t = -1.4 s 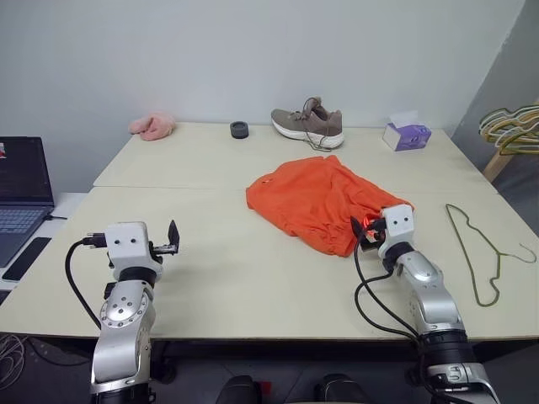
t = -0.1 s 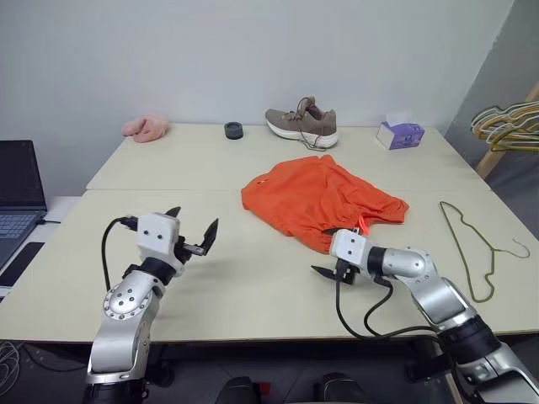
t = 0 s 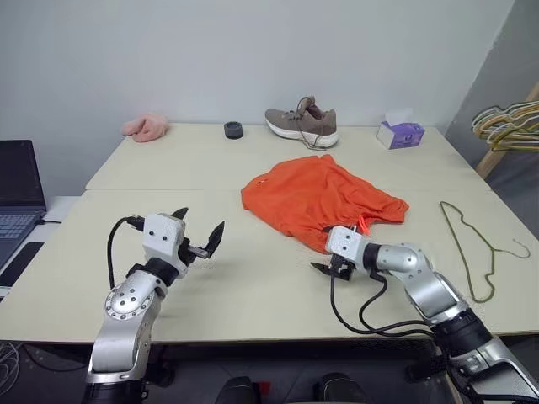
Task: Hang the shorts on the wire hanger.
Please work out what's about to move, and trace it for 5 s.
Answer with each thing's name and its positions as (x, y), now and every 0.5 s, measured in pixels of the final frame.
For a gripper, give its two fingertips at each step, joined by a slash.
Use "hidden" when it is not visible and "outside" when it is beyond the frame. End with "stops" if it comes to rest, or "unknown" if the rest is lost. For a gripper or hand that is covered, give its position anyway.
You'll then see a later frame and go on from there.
orange shorts: (319, 200) (314, 199) (310, 197) (305, 195) (298, 211) (292, 233) (302, 185) (261, 59) (264, 158) (268, 257) (270, 272)
green wire hanger: (476, 251) (471, 247) (467, 244) (461, 240) (455, 237) (451, 234) (455, 234) (449, 229) (454, 235) (459, 242) (461, 243)
left gripper: (188, 207)/(224, 221) (203, 205)/(229, 218) (219, 202)/(234, 214) (234, 203)/(238, 210) (228, 241)/(230, 246) (223, 295)/(224, 298) (234, 149)/(235, 152) (198, 0)/(200, 4) (203, 173)/(205, 177) (209, 346)/(210, 350) (215, 353)/(213, 377)
right gripper: (310, 263)/(323, 230) (312, 250)/(321, 226) (315, 237)/(320, 223) (318, 226)/(319, 221) (328, 250)/(329, 245) (341, 284)/(343, 279) (345, 152)/(346, 148) (303, 8)/(304, 4) (323, 151)/(323, 147) (342, 293)/(343, 290) (355, 326)/(345, 304)

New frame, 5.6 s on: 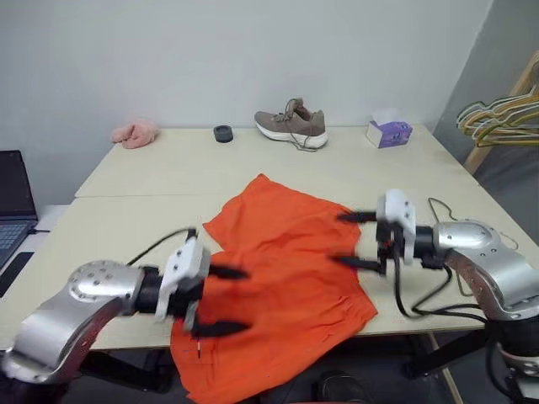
orange shorts: (271, 284) (264, 284) (253, 286) stops
green wire hanger: (465, 246) (460, 239) (442, 231) (434, 238) (425, 215) (346, 187) (311, 184) (298, 187) (289, 189) (291, 209) (292, 223)
left gripper: (250, 274)/(252, 327) (259, 219)/(273, 256) (269, 214)/(280, 254) (269, 212)/(280, 254) (250, 196)/(266, 231) (237, 176)/(256, 203) (242, 196)/(256, 215) (249, 217)/(256, 228) (254, 235)/(255, 238) (250, 242)/(250, 246) (246, 247)/(247, 251)
right gripper: (328, 258)/(335, 216) (427, 216)/(472, 208) (443, 234)/(468, 230) (443, 239)/(449, 235) (437, 211)/(439, 208) (362, 175)/(362, 171) (326, 177)/(329, 166) (312, 189)/(316, 167) (304, 207)/(314, 166) (321, 232)/(328, 196) (332, 250)/(335, 228)

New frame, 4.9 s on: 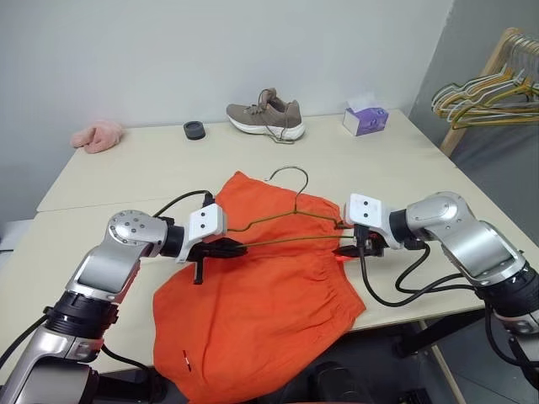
orange shorts: (254, 286) (254, 286) (257, 285) (255, 286) (251, 286) (246, 285) (243, 284) (243, 284) (246, 283) (250, 280) (252, 277)
green wire hanger: (292, 221) (293, 230) (307, 230) (373, 232) (406, 245) (393, 258) (383, 253) (377, 258) (356, 243) (355, 247) (339, 213)
left gripper: (246, 247)/(247, 251) (248, 250)/(248, 254) (248, 215)/(256, 237) (234, 208)/(244, 226) (231, 218)/(240, 236) (233, 228)/(241, 247) (234, 233)/(241, 252) (233, 234)/(240, 253) (233, 234)/(240, 253) (235, 232)/(243, 252) (229, 211)/(243, 231)
right gripper: (332, 251)/(335, 225) (334, 247)/(334, 243) (349, 256)/(349, 252) (403, 276)/(404, 272) (430, 301)/(431, 297) (418, 318)/(419, 314) (399, 311)/(400, 308) (391, 316)/(392, 312) (358, 283)/(359, 280) (358, 294)/(359, 291) (347, 258)/(348, 255)

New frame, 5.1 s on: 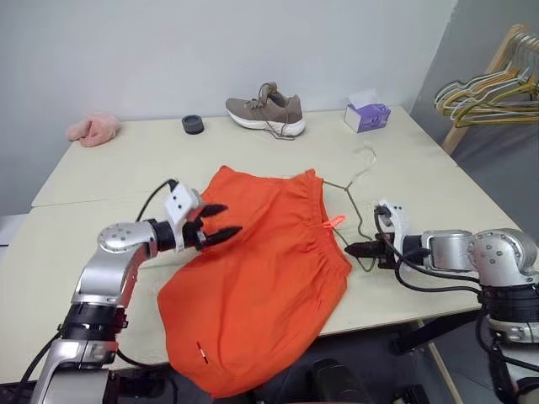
orange shorts: (253, 276) (248, 280) (242, 281) (240, 282) (238, 282) (238, 281) (241, 283) (250, 288) (252, 290) (260, 285) (272, 276)
green wire hanger: (336, 206) (295, 215) (281, 222) (273, 225) (270, 221) (269, 219) (269, 221) (262, 230) (253, 235) (256, 233) (265, 234)
left gripper: (228, 207)/(243, 227) (221, 156)/(237, 190) (242, 195)/(241, 234) (239, 212)/(242, 229) (241, 227)/(242, 231) (241, 231)/(242, 235) (240, 233)/(241, 238) (233, 246)/(233, 249) (221, 249)/(221, 252) (228, 243)/(228, 246) (237, 239)/(237, 241)
right gripper: (344, 251)/(345, 247) (335, 244)/(336, 241) (328, 241)/(328, 237) (320, 241)/(321, 237) (330, 255)/(336, 240) (339, 275)/(352, 251) (320, 273)/(334, 259) (340, 252)/(342, 248) (341, 247)/(343, 244) (337, 232)/(339, 228) (323, 240)/(326, 222)

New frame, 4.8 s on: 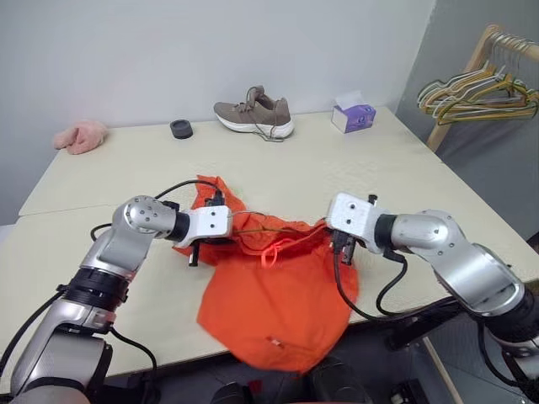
orange shorts: (269, 279) (276, 272) (276, 272) (275, 273) (279, 271) (298, 271) (348, 273) (439, 266) (504, 234) (520, 242) (518, 253)
green wire hanger: (264, 235) (268, 232) (269, 236) (270, 240) (275, 231) (312, 218) (389, 216) (501, 215) hidden hidden hidden
left gripper: (237, 240)/(237, 242) (238, 237)/(238, 239) (240, 239)/(240, 242) (240, 245)/(240, 247) (233, 218)/(241, 238) (230, 193)/(243, 218) (261, 188)/(272, 220) (328, 192)/(337, 234) (357, 182)/(372, 226) (366, 181)/(385, 226) (369, 180)/(389, 224)
right gripper: (324, 230)/(326, 226) (321, 255)/(327, 215) (319, 262)/(323, 228) (314, 249)/(316, 238) (321, 235)/(322, 231) (357, 245)/(359, 240) (417, 265)/(418, 261) (467, 282)/(468, 279) outside outside outside

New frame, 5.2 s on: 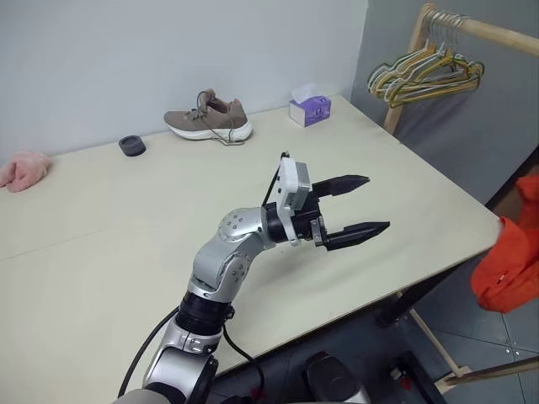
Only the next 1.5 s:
orange shorts: (518, 250) (523, 266) (525, 294) (530, 349)
left gripper: (370, 179)/(390, 223) (375, 181)/(394, 227) (300, 189)/(330, 217) (175, 202)/(223, 201)

